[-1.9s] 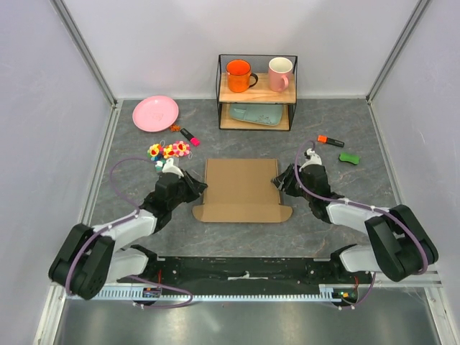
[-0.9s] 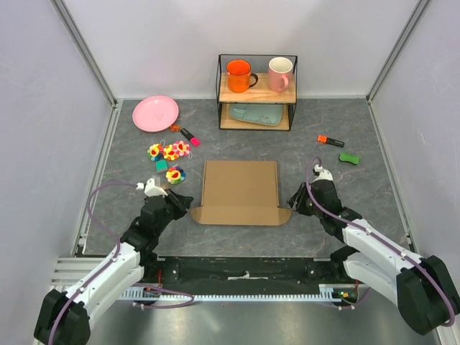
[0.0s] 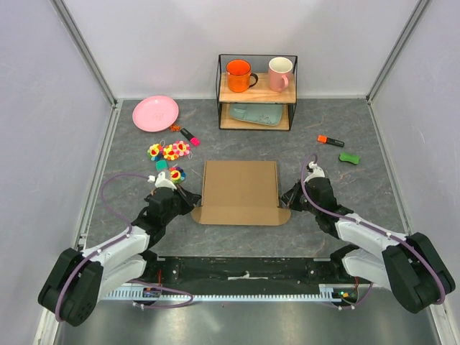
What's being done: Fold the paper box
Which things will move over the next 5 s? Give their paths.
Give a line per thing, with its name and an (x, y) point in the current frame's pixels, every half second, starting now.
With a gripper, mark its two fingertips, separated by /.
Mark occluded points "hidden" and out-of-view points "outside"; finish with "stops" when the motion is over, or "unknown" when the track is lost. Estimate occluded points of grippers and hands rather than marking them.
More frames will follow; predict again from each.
brown cardboard box: (241, 192) (242, 191) (243, 185) (243, 179) stops
robot's left gripper: (200, 195)/(200, 195) (202, 193)/(202, 193) (201, 193)/(201, 193) (201, 172)/(201, 172) (202, 171)/(202, 171) (191, 181)/(194, 179) (166, 180)/(173, 177) (157, 170)/(166, 166) (162, 170)/(172, 167) (171, 165)/(181, 164) (186, 167)/(195, 168)
robot's right gripper: (280, 197)/(280, 197) (281, 196)/(281, 196) (283, 179)/(283, 179) (286, 173)/(286, 173) (285, 176)/(285, 176) (286, 181)/(287, 181) (300, 162)/(318, 162) (287, 166)/(302, 163) (287, 166)/(293, 165) (288, 165)/(291, 164) (286, 164)/(290, 163)

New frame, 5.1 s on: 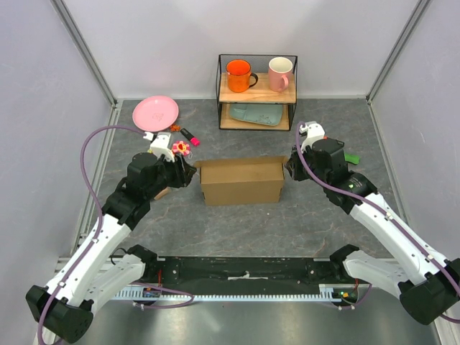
robot's left gripper: (186, 166)/(195, 168) (193, 169)/(194, 169) (194, 169)/(194, 169) (194, 169)/(194, 169) (196, 168)/(196, 168) (198, 167)/(198, 167) (200, 164)/(200, 164) (197, 167)/(197, 167) (197, 173)/(197, 173) (197, 169)/(197, 169) (197, 168)/(197, 168)

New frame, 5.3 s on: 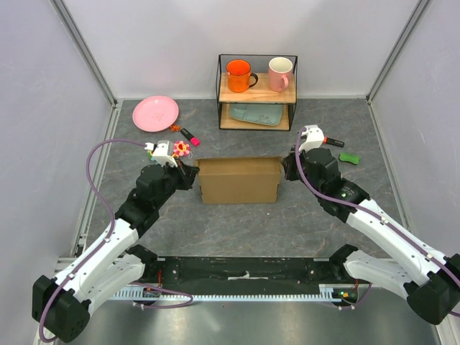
robot's left gripper: (197, 168)/(197, 168) (196, 171)/(197, 171) (191, 169)/(196, 169) (191, 166)/(196, 167) (195, 166)/(198, 167) (196, 164)/(197, 164) (198, 168)/(198, 168) (197, 171)/(197, 171) (197, 171)/(197, 171) (194, 176)/(195, 176) (187, 160)/(188, 160)
robot's right gripper: (283, 159)/(283, 159) (283, 163)/(283, 163) (283, 163)/(283, 163) (283, 163)/(283, 163) (283, 163)/(283, 163) (283, 163)/(283, 163) (283, 168)/(283, 168) (283, 171)/(283, 171) (286, 150)/(287, 150) (278, 164)/(278, 164) (278, 162)/(278, 162)

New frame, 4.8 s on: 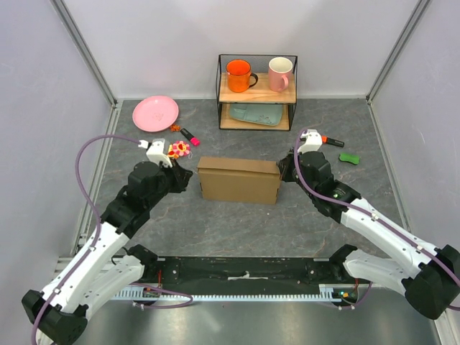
brown cardboard box: (239, 180) (239, 181) (240, 182) (239, 182) (239, 181) (240, 181) (240, 185) (241, 190) (245, 206) (246, 208) (245, 195)
robot's left gripper: (189, 171)/(190, 171) (200, 158)/(200, 158) (204, 165)/(204, 165) (204, 165)/(204, 165) (204, 165)/(204, 165) (193, 163)/(201, 161) (200, 166)/(205, 165) (200, 184)/(202, 184) (195, 199)/(204, 199) (202, 219)/(212, 216) (209, 206)/(219, 202)
robot's right gripper: (278, 162)/(278, 162) (277, 162)/(277, 162) (275, 148)/(275, 148) (274, 168)/(274, 168) (272, 172)/(272, 172) (275, 155)/(289, 155) (275, 167)/(283, 168) (280, 182)/(283, 182) (274, 198)/(291, 199) (272, 206)/(290, 208) (268, 194)/(282, 196)

